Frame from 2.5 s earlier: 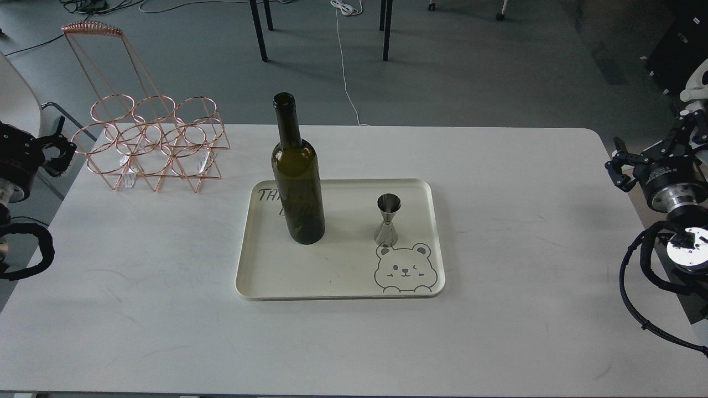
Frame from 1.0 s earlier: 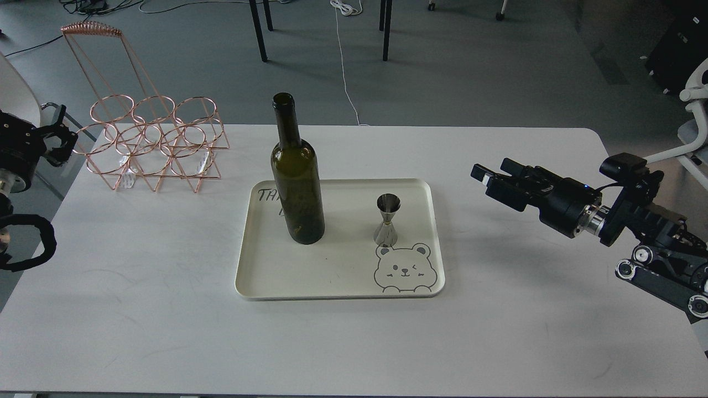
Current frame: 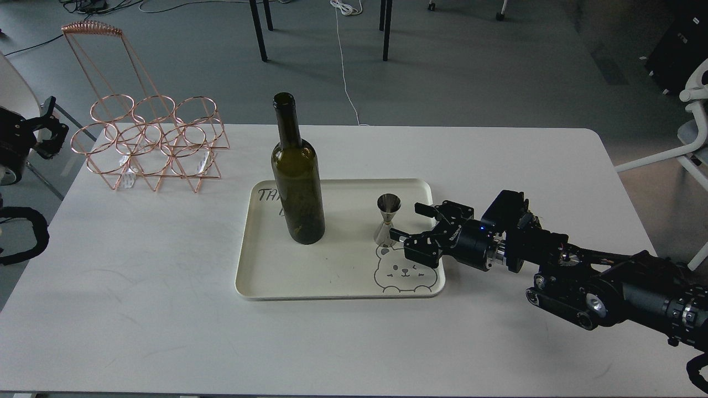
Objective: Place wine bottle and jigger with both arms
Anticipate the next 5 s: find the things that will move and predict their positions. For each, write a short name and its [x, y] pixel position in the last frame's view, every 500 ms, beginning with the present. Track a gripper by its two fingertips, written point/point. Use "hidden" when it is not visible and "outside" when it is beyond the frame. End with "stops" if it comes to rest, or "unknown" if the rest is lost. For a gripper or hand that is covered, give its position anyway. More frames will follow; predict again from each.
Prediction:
steel jigger: [387, 220] [387, 220] [387, 219] [386, 213] [425, 160] [516, 182] [527, 199] stops
robot's left gripper: outside/[44, 95] outside/[36, 91] outside/[26, 86] outside/[23, 86] outside/[16, 84] outside/[18, 83] outside/[19, 83] outside/[14, 82] outside/[7, 80] outside/[4, 61] [116, 20]/[126, 66]
robot's right gripper: [392, 231]/[412, 211] [383, 222]/[397, 207] [377, 221]/[386, 211] [381, 212]/[381, 212] [425, 154]/[426, 154] [513, 182]/[514, 182] [517, 196]/[527, 194] [516, 206]/[535, 202] [554, 208]/[580, 203] [600, 47]/[618, 62] outside/[630, 17]

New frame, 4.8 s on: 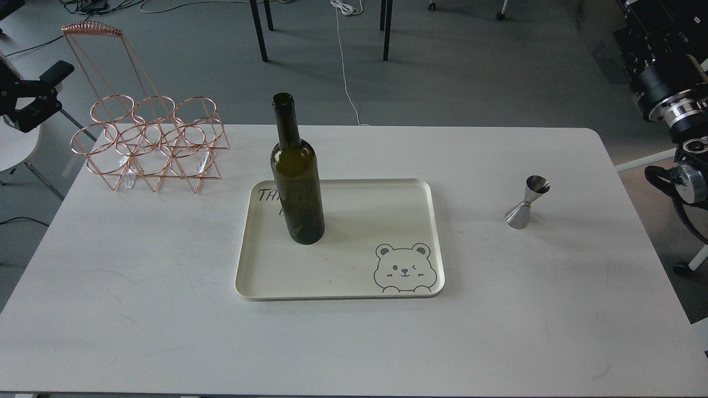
dark green wine bottle: [297, 176] [297, 176] [297, 176] [297, 176] [297, 176] [298, 176] [259, 126] [178, 68] [147, 67] [149, 69] [151, 71]
robot's left gripper: [40, 5]/[80, 64] [208, 112]/[182, 108] [274, 157]/[245, 121] [299, 140]/[269, 112] [306, 128]/[285, 112] [300, 122]/[293, 117] [271, 75]/[267, 72] outside outside stops
robot's right gripper: outside/[620, 26] outside/[661, 14] outside/[694, 15] outside/[676, 36] outside/[677, 42] outside/[673, 43] outside/[680, 44] outside/[676, 40] outside/[677, 41] stops

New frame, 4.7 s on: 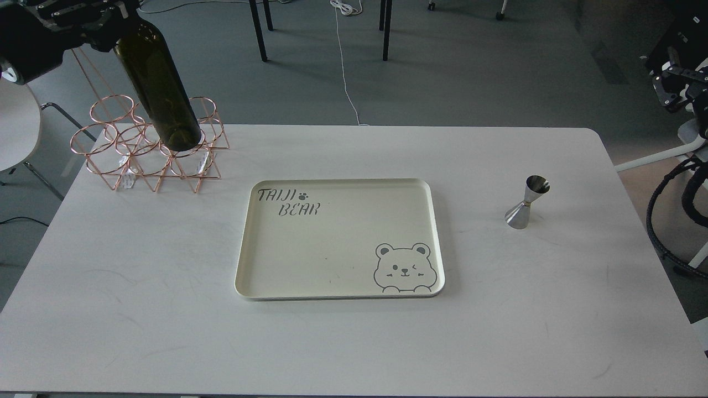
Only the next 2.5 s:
dark green wine bottle: [150, 67] [151, 73] [157, 84] [165, 95] [172, 117] [173, 120]
robot's left gripper: outside outside [142, 15]/[135, 12] [155, 31]/[139, 26] [161, 50]/[122, 37] outside
robot's right gripper: outside/[677, 45] outside/[682, 44] outside/[686, 48] outside/[685, 49] outside/[685, 51] outside/[694, 56]

